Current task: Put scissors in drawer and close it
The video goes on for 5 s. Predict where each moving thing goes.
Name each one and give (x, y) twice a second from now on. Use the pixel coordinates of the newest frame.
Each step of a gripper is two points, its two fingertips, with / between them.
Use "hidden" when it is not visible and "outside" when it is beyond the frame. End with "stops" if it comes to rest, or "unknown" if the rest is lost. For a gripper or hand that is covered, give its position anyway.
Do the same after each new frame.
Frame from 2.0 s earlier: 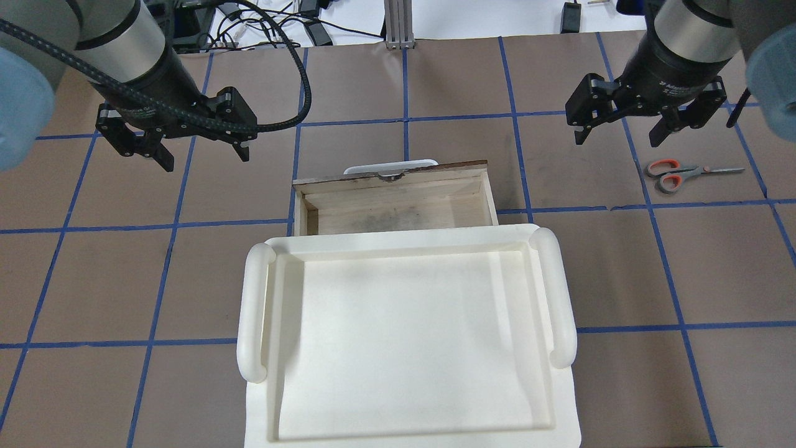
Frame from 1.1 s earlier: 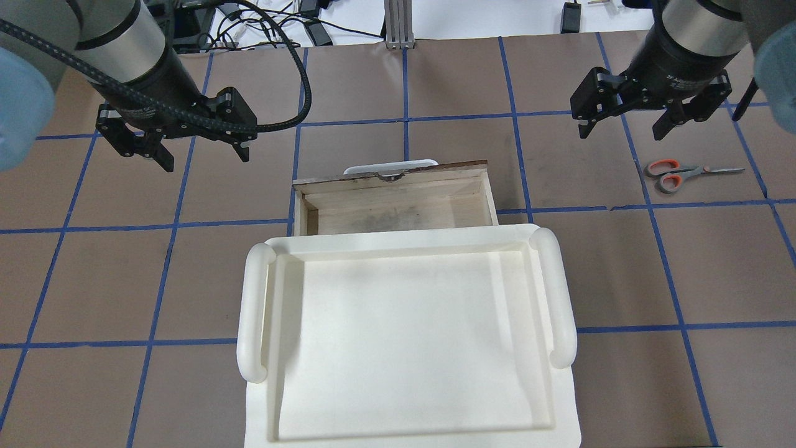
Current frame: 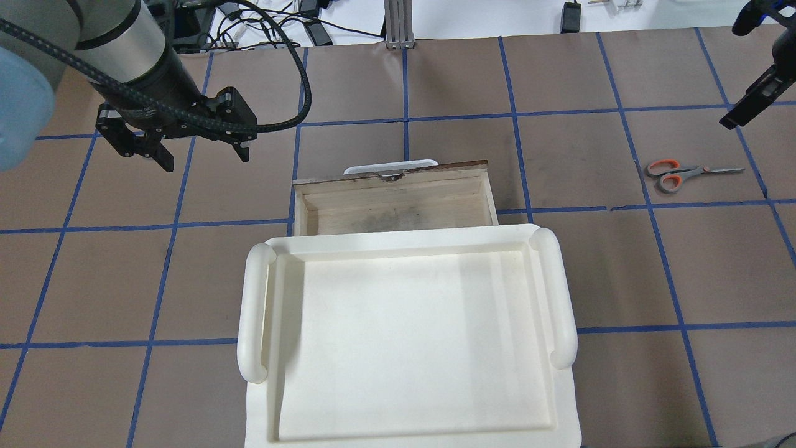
orange and grey scissors: (688, 174) (688, 174) (688, 174) (688, 174) (688, 174) (688, 175) (689, 176) (691, 176) (711, 154) (713, 105) (650, 95)
robot's right gripper: (727, 122)/(761, 87) (736, 137)/(745, 95) (726, 159)/(718, 120) (716, 176)/(702, 140) (708, 183)/(694, 148) (706, 186)/(692, 153) (706, 188)/(693, 157) (704, 181)/(699, 170) (725, 159)/(720, 148) (736, 106)/(731, 93) (672, 92)/(667, 77)

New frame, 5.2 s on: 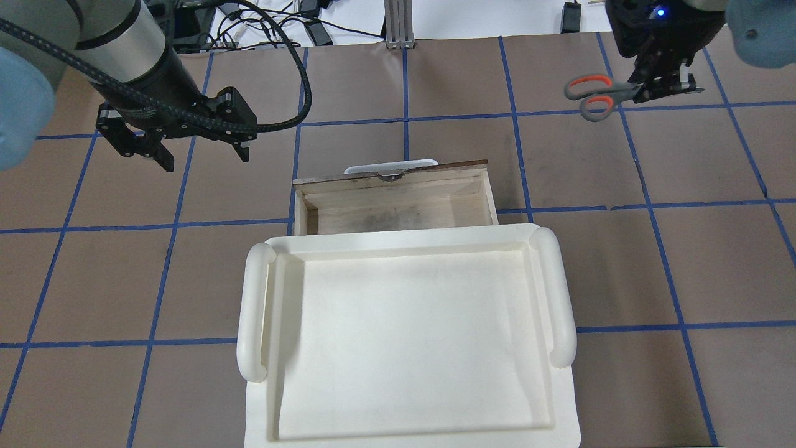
orange and grey scissors: (624, 95) (534, 137) (450, 183) (421, 204) (404, 212) (401, 215) (398, 221) (395, 226) stops
robot's left gripper: (175, 168)/(244, 157) (175, 168)/(244, 157) (175, 168)/(244, 157) (175, 168)/(244, 157) (175, 168)/(244, 157) (175, 168)/(244, 157) (175, 168)/(244, 157) (176, 167)/(245, 156) (207, 140)/(270, 124) (280, 125)/(336, 109) (321, 124)/(373, 113)
robot's right gripper: (640, 100)/(635, 85) (538, 143)/(533, 128) (466, 188)/(463, 173) (435, 211)/(433, 197) (418, 219)/(417, 205) (414, 222)/(413, 208) (402, 232)/(404, 202) (426, 191)/(450, 145) (497, 133)/(548, 112) (528, 116)/(588, 110) (536, 112)/(600, 107)

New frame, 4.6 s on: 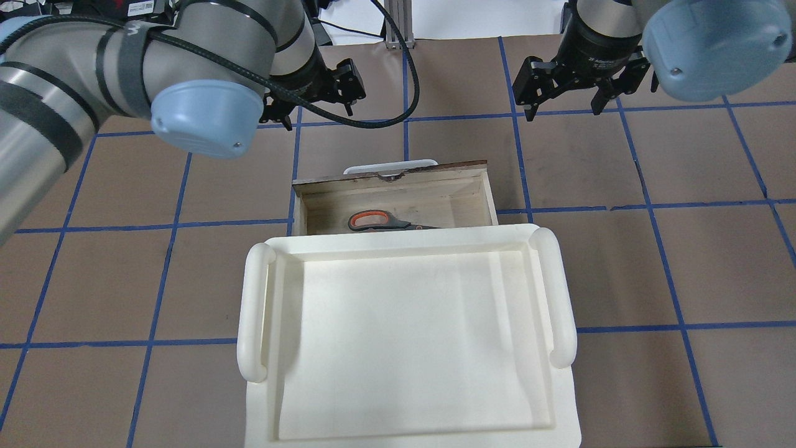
wooden drawer with white handle: (394, 212) (394, 212) (394, 212) (394, 212) (396, 220) (398, 242) (399, 266) hidden hidden hidden hidden
robot's left gripper: (292, 125)/(347, 111) (326, 123)/(378, 112) (354, 140)/(403, 133) (368, 157)/(415, 155) (374, 174)/(421, 173) (371, 197)/(420, 195) (367, 226)/(417, 224) (368, 253)/(419, 251) (371, 251)/(422, 249) (374, 199)/(424, 196) (342, 164)/(396, 160)

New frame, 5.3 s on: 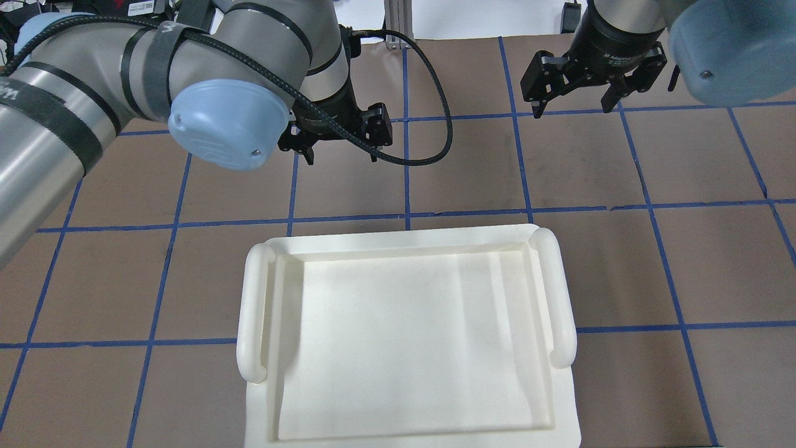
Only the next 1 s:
robot's left gripper: (315, 160)/(373, 156) (287, 154)/(346, 148) (246, 150)/(311, 141)

